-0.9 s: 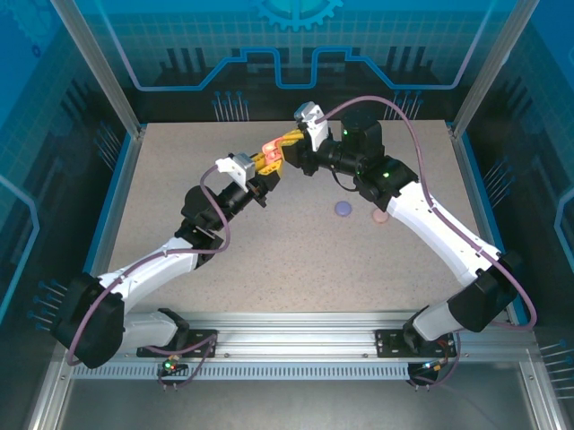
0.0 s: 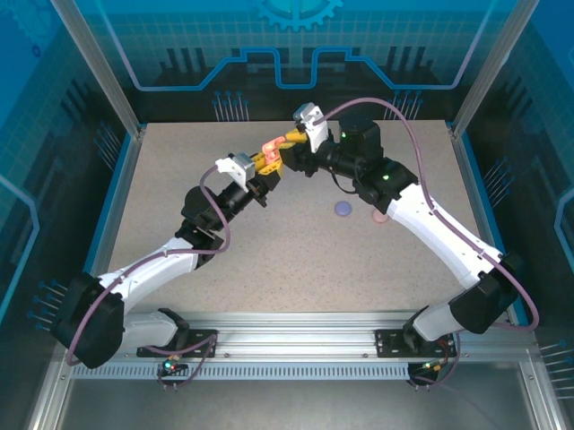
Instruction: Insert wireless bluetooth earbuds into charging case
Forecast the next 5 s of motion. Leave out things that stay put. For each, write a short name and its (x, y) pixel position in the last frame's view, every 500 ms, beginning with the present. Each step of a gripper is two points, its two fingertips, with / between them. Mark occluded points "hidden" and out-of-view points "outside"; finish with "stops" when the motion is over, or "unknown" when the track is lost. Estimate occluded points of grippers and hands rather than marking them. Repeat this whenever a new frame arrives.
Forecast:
pink earbud charging case: (274, 150) (275, 150) (277, 150) (285, 159) (290, 164) (293, 167) (295, 170) (294, 175) (297, 187) (301, 201) (300, 208)
pink earbud: (282, 149) hidden (284, 150) (292, 159) hidden hidden hidden hidden hidden hidden hidden
robot's left gripper: (272, 152)/(278, 156) (273, 152)/(278, 156) (273, 152)/(279, 156) (284, 160)/(289, 165) (289, 165)/(294, 170) (291, 167)/(296, 171) (292, 167)/(297, 172) (290, 167)/(295, 171) (294, 194)/(298, 194) (304, 202)/(308, 201) (301, 206)/(306, 204)
robot's right gripper: (282, 142)/(291, 134) (281, 142)/(296, 130) (300, 115)/(320, 106) (297, 122)/(316, 119) (288, 121)/(307, 120) (286, 134)/(303, 132) (287, 154)/(304, 151) (328, 150)/(349, 153) (352, 188)/(373, 195) (356, 193)/(377, 201) (364, 189)/(385, 197)

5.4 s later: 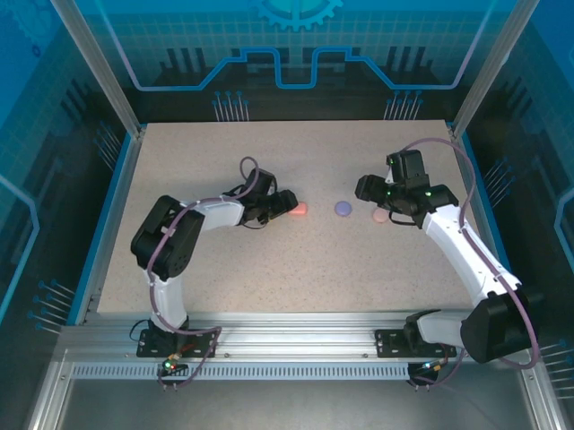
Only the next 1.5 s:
robot's left gripper: (275, 209)/(294, 200) (210, 177)/(240, 167) (177, 193)/(211, 192) (184, 204)/(215, 203)
robot's right gripper: (366, 186)/(387, 195) (392, 170)/(423, 185) (400, 184)/(433, 192) (388, 199)/(420, 201)

